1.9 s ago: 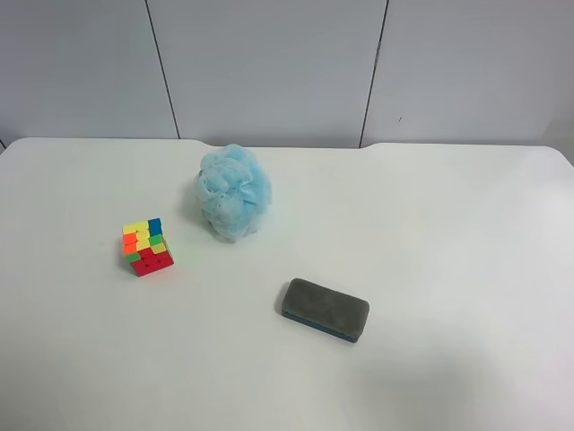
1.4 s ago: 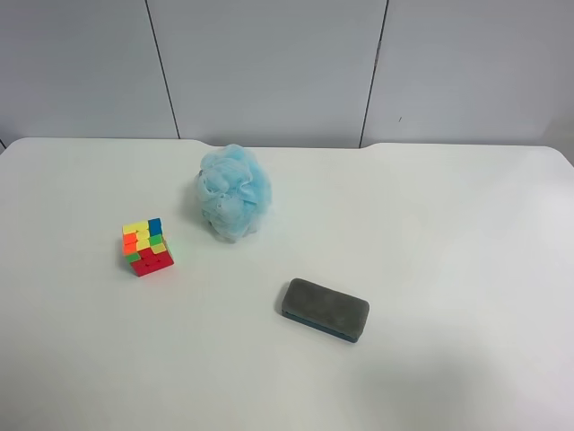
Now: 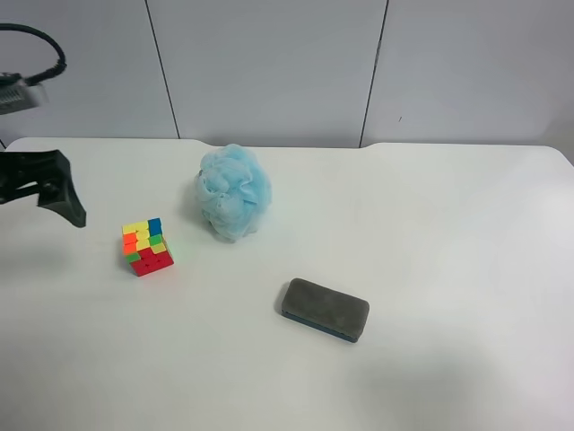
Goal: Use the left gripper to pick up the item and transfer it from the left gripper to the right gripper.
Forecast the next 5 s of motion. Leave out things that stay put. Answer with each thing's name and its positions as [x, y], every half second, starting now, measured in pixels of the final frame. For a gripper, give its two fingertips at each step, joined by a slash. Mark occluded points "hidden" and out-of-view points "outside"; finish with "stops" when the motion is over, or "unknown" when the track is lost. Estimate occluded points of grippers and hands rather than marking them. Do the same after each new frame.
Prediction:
multicolored Rubik's cube: [148, 247] [148, 247] [148, 247] [147, 247] [146, 246] [136, 228] [123, 194] [200, 222] [251, 255] [263, 255] [271, 245]
left gripper: [0, 244]/[82, 226] [47, 245]/[125, 227] [95, 246]/[168, 227] [114, 252]/[178, 237] [121, 250]/[168, 243] [110, 229]/[162, 226] [90, 190]/[150, 196] [175, 217]/[225, 229] [240, 241]/[269, 278] [254, 240]/[280, 280] [262, 231]/[288, 271]

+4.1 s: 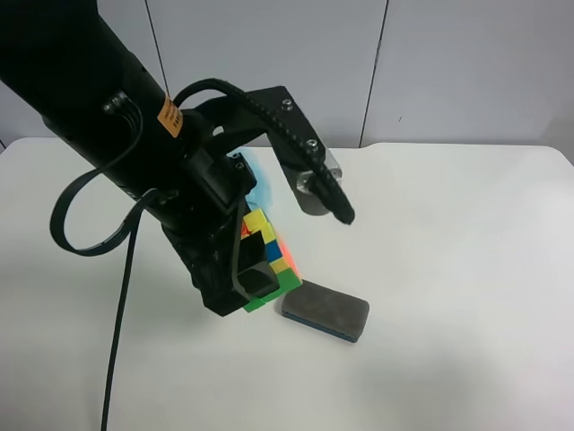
multicolored Rubik's cube: [258, 260] [263, 253] [272, 243] [278, 236] [279, 235] [279, 235] [283, 231] [298, 227] [310, 220] [311, 215] [308, 214]
left gripper: [249, 245]/[275, 286] [254, 239]/[281, 279] [263, 229]/[289, 269] [269, 223]/[295, 262] [270, 222]/[296, 261] [270, 222]/[296, 261] [275, 218]/[299, 258] [292, 213]/[309, 254] [306, 206]/[320, 247] [308, 196]/[323, 245] [308, 176]/[323, 247]
right gripper: outside outside outside outside [414, 212]/[458, 226] [327, 204]/[366, 231] [307, 189]/[335, 226] [297, 186]/[323, 225] [292, 188]/[319, 226] [292, 197]/[318, 224] [293, 201]/[318, 221]

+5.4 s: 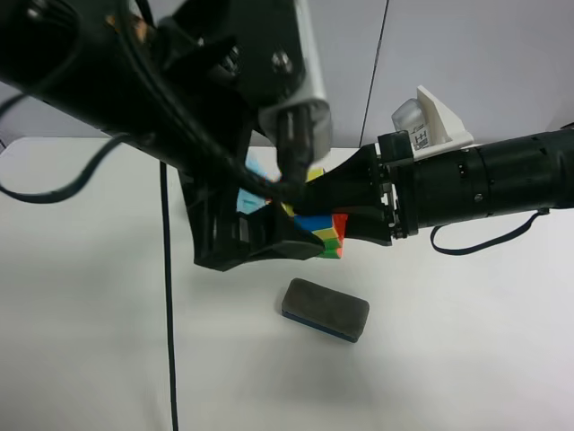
multicolored Rubik's cube: [308, 214] [307, 217] [307, 220] [307, 222] [308, 223] [310, 223] [357, 211] [404, 199] [419, 201] [400, 219] [386, 233]
right gripper: [293, 201]/[318, 221] [294, 205]/[319, 223] [294, 208]/[319, 225] [295, 210]/[319, 227] [295, 212]/[319, 228] [297, 213]/[321, 228] [340, 205]/[370, 213] [383, 198]/[419, 197] [397, 202]/[436, 198] [380, 219]/[420, 215] [365, 230]/[414, 225]

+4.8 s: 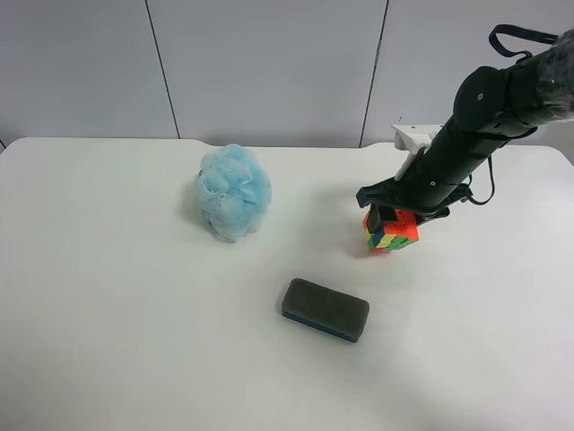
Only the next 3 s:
multicolored Rubik's cube: [390, 228] [382, 238] stops
right gripper: [371, 228]/[412, 224] [358, 232]/[417, 227] [371, 218]/[435, 211] [457, 200]/[523, 192] outside outside outside

